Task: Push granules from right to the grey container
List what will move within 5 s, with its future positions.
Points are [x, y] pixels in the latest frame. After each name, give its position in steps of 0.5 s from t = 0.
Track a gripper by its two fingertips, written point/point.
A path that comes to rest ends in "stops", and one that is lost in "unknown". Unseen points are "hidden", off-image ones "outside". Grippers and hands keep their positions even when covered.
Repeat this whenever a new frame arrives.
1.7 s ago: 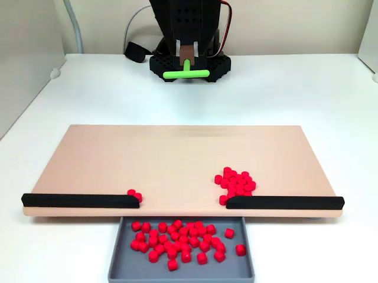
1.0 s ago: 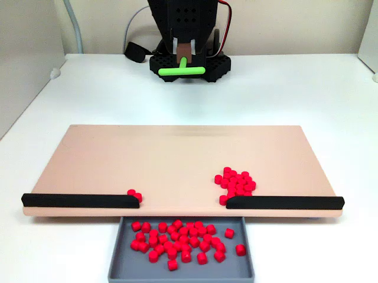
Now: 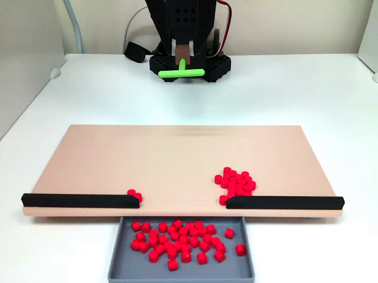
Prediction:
green T-shaped pusher with brown handle: [182, 64] [176, 66] [169, 69] [155, 74] [117, 93] [104, 116] [91, 138] [86, 158] [89, 169] [90, 174] [90, 177]
gripper: [174, 50]/[181, 50] [175, 52]/[182, 52] [175, 56]/[183, 56] [141, 57]/[148, 57] [97, 77]/[105, 76] [74, 109]/[78, 105] [60, 134]/[66, 130] [53, 151]/[58, 147] [56, 163]/[62, 158] [58, 172]/[63, 167] [57, 176]/[62, 171]

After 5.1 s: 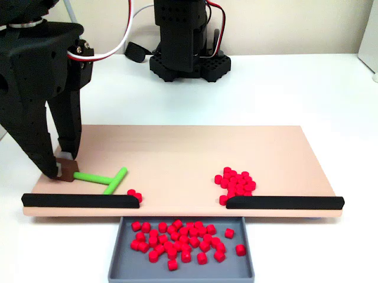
green T-shaped pusher with brown handle: [90, 177] [96, 179] [102, 179] [107, 179] [112, 180] [118, 181] [125, 182] [124, 184] [126, 187] [132, 192] [140, 199]
red granule: [131, 193] [131, 193] [134, 193] [136, 193] [142, 193] [149, 193] [157, 195] [157, 195] [159, 196] [167, 199] [168, 218]
red granule: [138, 198] [138, 198] [139, 198] [140, 198] [142, 199] [146, 199] [154, 200] [154, 200] [155, 201] [161, 213] [161, 221]
gripper: [58, 176]/[63, 171] [63, 178]/[68, 173] [71, 179]/[76, 174] [74, 179]/[79, 174] [78, 180]/[82, 175] [85, 182]/[89, 176] [92, 183]/[95, 177] [91, 182]/[96, 177] [92, 183]/[98, 178] [101, 185]/[107, 180] [113, 186]/[121, 182]

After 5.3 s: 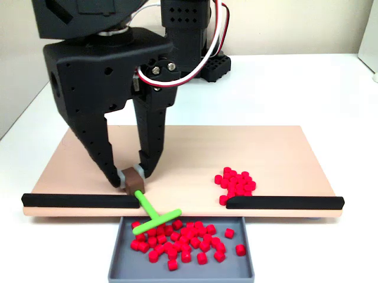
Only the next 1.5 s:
green T-shaped pusher with brown handle: [145, 203] [169, 128] [181, 70] [182, 64]
gripper: [122, 184]/[130, 181] [157, 113]/[166, 113] [173, 56]/[180, 56] [174, 51]/[182, 51]

